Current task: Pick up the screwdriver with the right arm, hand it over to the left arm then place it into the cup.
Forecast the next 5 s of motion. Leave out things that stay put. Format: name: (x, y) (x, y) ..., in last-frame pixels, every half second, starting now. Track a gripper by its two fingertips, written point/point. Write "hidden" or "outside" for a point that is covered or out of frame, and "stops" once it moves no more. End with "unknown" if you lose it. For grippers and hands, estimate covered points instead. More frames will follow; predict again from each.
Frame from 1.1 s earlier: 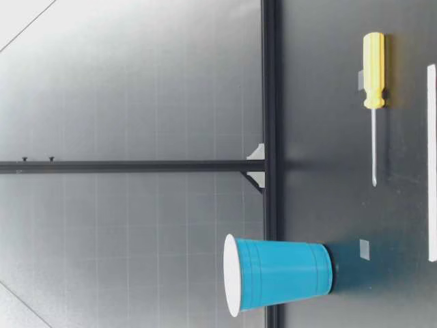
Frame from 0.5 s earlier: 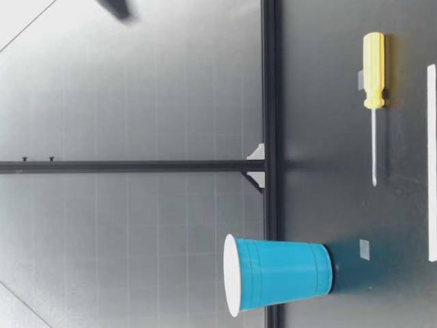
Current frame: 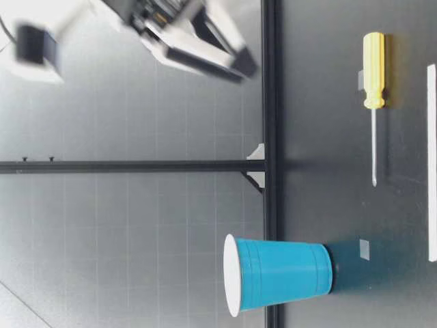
yellow-handled screwdriver: (374, 94) (374, 94) (374, 94) (376, 95) (315, 121) (238, 153) (160, 193) (145, 210) (143, 212) (149, 221) (151, 251)
right gripper: (257, 70)/(242, 80) (355, 90)/(325, 100) (386, 93)/(358, 100) (390, 96)/(371, 100) (324, 124)/(312, 124) (241, 161)/(236, 157) (158, 204)/(159, 195) (143, 225)/(145, 213) (141, 227)/(143, 214) (128, 222)/(137, 209) (95, 191)/(114, 183)
left gripper: outside outside outside outside outside (97, 308)/(107, 304) (76, 265)/(97, 255) (67, 228)/(92, 219) (79, 223)/(88, 220) (88, 228)/(93, 227) (99, 253)/(103, 252)

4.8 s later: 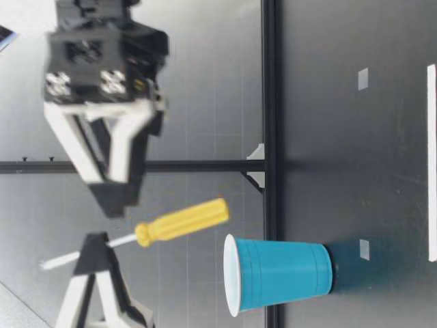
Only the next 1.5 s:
yellow-handled screwdriver: (154, 230) (147, 281) (197, 286) (263, 279)
right gripper: (115, 217)/(131, 204) (65, 152)/(88, 150) (67, 142)/(89, 141) (71, 140)/(94, 139)
left gripper: (95, 234)/(100, 233) (105, 282)/(109, 282) (162, 279)/(165, 279) (175, 266)/(178, 266)

